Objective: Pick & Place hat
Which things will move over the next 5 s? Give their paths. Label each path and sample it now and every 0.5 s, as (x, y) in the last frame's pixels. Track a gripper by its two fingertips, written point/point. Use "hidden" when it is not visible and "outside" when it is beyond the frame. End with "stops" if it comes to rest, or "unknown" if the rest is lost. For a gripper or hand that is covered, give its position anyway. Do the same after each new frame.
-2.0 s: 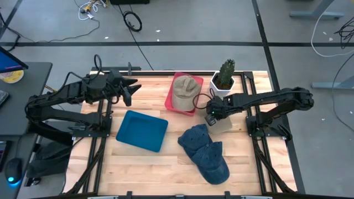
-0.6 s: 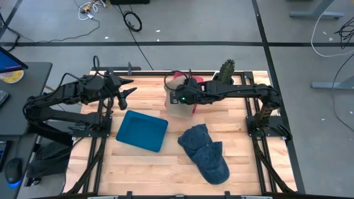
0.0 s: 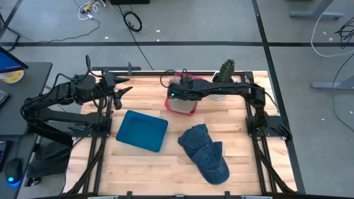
robot's left gripper: (130, 80)/(133, 87) (130, 80)/(133, 87) (130, 80)/(133, 87) (130, 80)/(133, 87) (130, 80)/(133, 87) (130, 80)/(133, 87) (130, 80)/(133, 87) (133, 77)/(135, 84) (137, 79)/(139, 84) (143, 83)/(145, 89) (143, 84)/(145, 90)
robot's right gripper: (182, 94)/(182, 94) (183, 92)/(183, 92) (184, 96)/(184, 96) (179, 98)/(182, 99) (177, 91)/(187, 93) (184, 93)/(193, 94) (206, 106)/(213, 104) (210, 118)/(214, 111) (213, 132)/(217, 126) (215, 156)/(222, 152) (212, 161)/(220, 157)

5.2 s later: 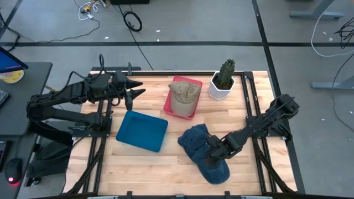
dark blue cap: (211, 163) (212, 164) (212, 164) (207, 154) (202, 144) (196, 142) (190, 139) (187, 140) (185, 141) (183, 142) (182, 142)
robot's left gripper: (143, 84)/(145, 90) (143, 84)/(145, 89) (143, 84)/(145, 89) (143, 84)/(145, 89) (143, 84)/(145, 89) (146, 99)/(143, 108) (158, 107)/(155, 115) (170, 114)/(167, 122) (178, 113)/(173, 126) (184, 118)/(177, 131) (185, 120)/(178, 132)
robot's right gripper: (211, 160)/(218, 156) (209, 162)/(214, 158) (212, 159)/(212, 159) (213, 153)/(213, 153) (207, 142)/(207, 142) (202, 135)/(202, 135) (196, 135)/(196, 135) (190, 137)/(190, 137) (187, 138)/(187, 138) stops

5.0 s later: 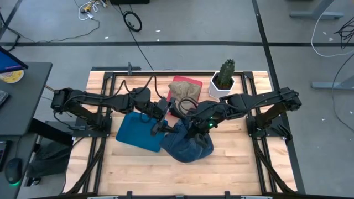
dark blue cap: (182, 142) (182, 141) (180, 140) (173, 133) (162, 126) (141, 122) (142, 124) (149, 130) (151, 132) (148, 131) (146, 132)
robot's left gripper: (185, 120)/(178, 132) (183, 123)/(180, 130) (182, 126)/(181, 127) (181, 124)/(180, 125) (166, 117)/(165, 117) (148, 117)/(148, 118) (152, 121)/(151, 122) (162, 126)/(162, 126) (160, 126)/(160, 126) (154, 124)/(154, 125) (151, 126)/(151, 126)
robot's right gripper: (185, 137)/(185, 137) (184, 136)/(184, 136) (184, 136)/(184, 136) (189, 137)/(189, 132) (199, 132)/(201, 126) (200, 132)/(201, 127) (198, 133)/(200, 128) stops

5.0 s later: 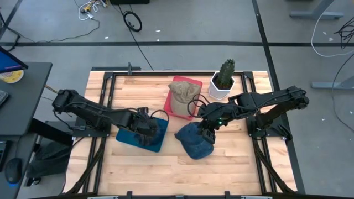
dark blue cap: (146, 132) (144, 131) (143, 130) (141, 130) stops
robot's left gripper: (151, 126)/(151, 126) (145, 122)/(145, 122) (145, 123)/(145, 123) (139, 123)/(139, 124) (135, 121)/(135, 122) (134, 116)/(136, 122) (134, 109)/(138, 119) (147, 100)/(151, 112) (150, 97)/(154, 109) (150, 98)/(154, 110) (150, 94)/(154, 106)
robot's right gripper: (196, 134)/(198, 128) (196, 134)/(198, 128) (196, 133)/(197, 127) (196, 133)/(197, 127) (195, 133)/(197, 127) (195, 133)/(197, 127) (197, 129)/(200, 123) (193, 128)/(202, 121) (193, 131)/(203, 123) (191, 135)/(201, 128) (190, 137)/(199, 132)

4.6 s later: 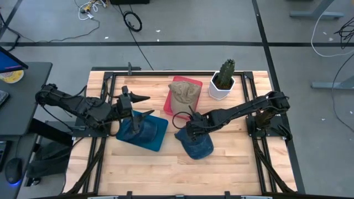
dark blue cap: (195, 140) (197, 140) (199, 140) (199, 138) (196, 135) (195, 133) (195, 135) (194, 135) (193, 136) (194, 135) (178, 128)
robot's left gripper: (150, 97)/(154, 110) (150, 94)/(154, 106) (150, 91)/(155, 103) (153, 98)/(156, 110) (167, 111)/(166, 123) (178, 117)/(175, 129) (188, 122)/(184, 134) (189, 125)/(184, 135) (189, 127)/(184, 136) (188, 129)/(187, 131) (183, 127)/(183, 128)
robot's right gripper: (191, 135)/(200, 129) (192, 136)/(200, 132) (198, 134)/(198, 134) (199, 134)/(199, 134) (197, 129)/(197, 129) (196, 129)/(196, 129) (196, 131)/(196, 131) (194, 132)/(194, 132) (193, 132)/(193, 132) (193, 132)/(193, 132) (196, 138)/(196, 135)

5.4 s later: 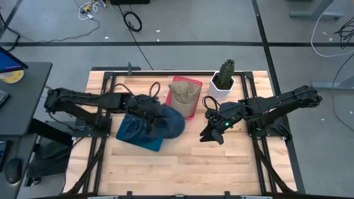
dark blue cap: (165, 122) (148, 126) (145, 129) (143, 130) (145, 129) (143, 130) (142, 130) stops
robot's left gripper: (167, 122)/(167, 122) (145, 121)/(145, 122) (146, 127)/(146, 127) (146, 128)/(146, 129) (148, 127)/(148, 128) (145, 126)/(145, 127) (148, 125)/(147, 126) (141, 125)/(141, 127) (142, 118)/(143, 127) (135, 110)/(138, 121) (134, 105)/(139, 116)

